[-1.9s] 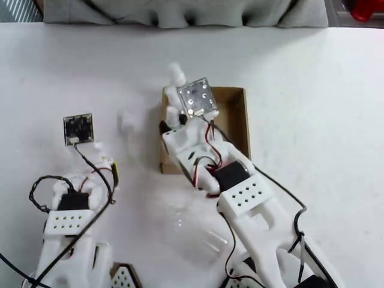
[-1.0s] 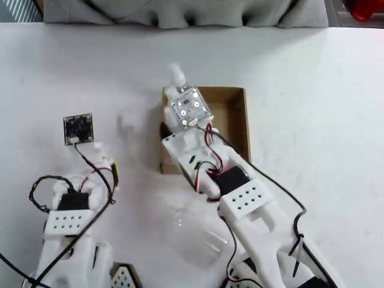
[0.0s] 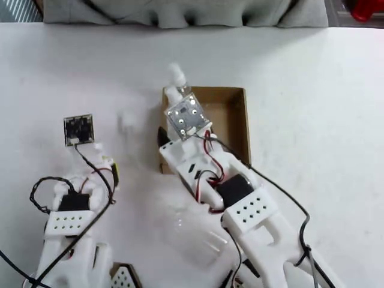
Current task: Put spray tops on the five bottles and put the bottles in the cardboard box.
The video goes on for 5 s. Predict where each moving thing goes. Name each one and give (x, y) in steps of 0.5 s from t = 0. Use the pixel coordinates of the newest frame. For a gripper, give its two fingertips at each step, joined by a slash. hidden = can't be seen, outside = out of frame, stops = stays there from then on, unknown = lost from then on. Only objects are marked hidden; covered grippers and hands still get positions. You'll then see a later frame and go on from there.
right gripper: (160, 127)/(193, 115) (167, 129)/(200, 113) (203, 149)/(237, 128) (238, 174)/(267, 155) (226, 187)/(242, 165) (214, 201)/(217, 174) (213, 205)/(214, 178) (216, 206)/(215, 181) (216, 206)/(213, 182) (225, 196)/(226, 172) (275, 183)/(290, 178)

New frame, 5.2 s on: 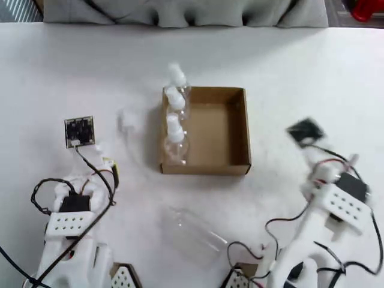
left gripper: (101, 173)/(111, 170) (101, 173)/(111, 170) (101, 173)/(111, 170) (101, 173)/(111, 170) (101, 173)/(111, 170) (101, 173)/(111, 170) (101, 173)/(111, 170) (100, 167)/(109, 164) (95, 152)/(106, 149) (100, 127)/(114, 125) (116, 120)/(134, 119)
right gripper: (305, 178)/(325, 186) (319, 178)/(338, 189) (328, 180)/(345, 193) (334, 183)/(349, 198) (337, 184)/(351, 200) (336, 183)/(349, 200) (336, 182)/(349, 198) (342, 177)/(360, 191) (336, 184)/(358, 193) stops

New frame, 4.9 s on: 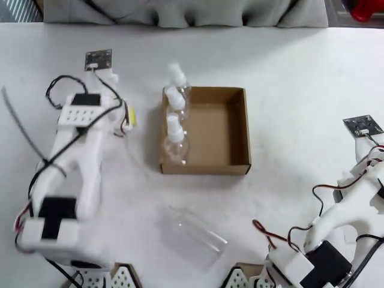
clear plastic bottle: hidden hidden hidden hidden (302, 156) (251, 150) (202, 153) (169, 172) (160, 185) (158, 187) (156, 189)
white spray top with tube: (129, 131) (129, 131) (129, 131) hidden (105, 122) (69, 103) (33, 97) (25, 95) (58, 80) (86, 86) (115, 91)
left gripper: (115, 120)/(133, 119) (120, 119)/(139, 119) (122, 121)/(136, 121) (115, 122)/(129, 121) (98, 122)/(115, 118) (55, 99)/(83, 91) (22, 87)/(45, 77) (18, 82)/(36, 73) (45, 71)/(75, 65) (75, 76)/(103, 74) (106, 80)/(131, 83)
right gripper: (336, 185)/(358, 194) (333, 187)/(356, 196) (323, 185)/(346, 193) (314, 177)/(340, 182) (283, 151)/(318, 148) (231, 145)/(265, 130) (181, 151)/(211, 128) (149, 174)/(171, 149) (141, 189)/(159, 163) (140, 192)/(157, 165) (138, 195)/(155, 168)

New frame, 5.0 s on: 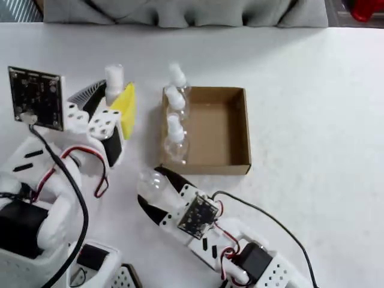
white spray top with tube: (115, 91) (115, 94) (112, 106) (109, 106) (98, 116) (92, 116) (99, 128) (110, 137) (128, 144) (133, 150) (138, 155)
left gripper: (106, 80)/(131, 83) (107, 85)/(132, 86) (103, 96)/(128, 96) (100, 96)/(127, 95) (85, 106)/(115, 104) (80, 105)/(110, 102) (88, 117)/(115, 115) (100, 126)/(125, 126) (118, 133)/(142, 136) (124, 141)/(147, 143) (130, 148)/(151, 151)

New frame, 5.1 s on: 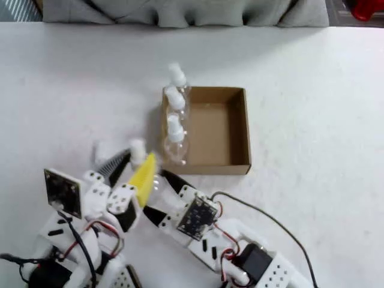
clear plastic bottle: (156, 189) (156, 189) (157, 188) (178, 171) (201, 154) (224, 130) (209, 137) (203, 154) (229, 137) (236, 113) (233, 104)
white spray top with tube: (139, 157) (145, 158) (148, 168) (176, 145) (210, 125) (245, 104) (229, 100) (234, 140) (257, 128) (256, 101) (247, 89)
left gripper: (131, 149)/(152, 153) (137, 151)/(159, 156) (141, 160)/(179, 173) (132, 162)/(167, 177) (145, 166)/(171, 177) (191, 180)/(197, 186) (209, 182)/(211, 188) (210, 185)/(213, 190) (162, 162)/(167, 165) (114, 167)/(120, 167) (107, 172)/(113, 171)
right gripper: (137, 196)/(155, 169) (138, 196)/(155, 169) (139, 193)/(157, 166) (161, 172)/(185, 151) (185, 149)/(216, 136) (211, 118)/(249, 113) (195, 125)/(232, 114) (191, 149)/(228, 139) (220, 130)/(252, 127) (225, 105)/(252, 106) (222, 96)/(247, 97)

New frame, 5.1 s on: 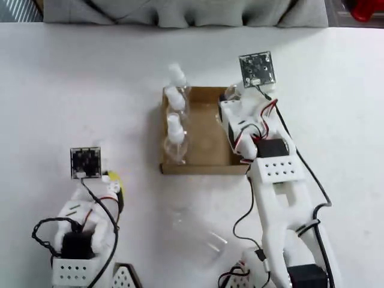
right gripper: (221, 95)/(246, 95) (218, 93)/(243, 92) (216, 97)/(241, 94) (215, 98)/(240, 94) (215, 96)/(239, 92) (217, 95)/(241, 92) (215, 95)/(240, 92) (215, 96)/(240, 92) (214, 96)/(240, 92) stops

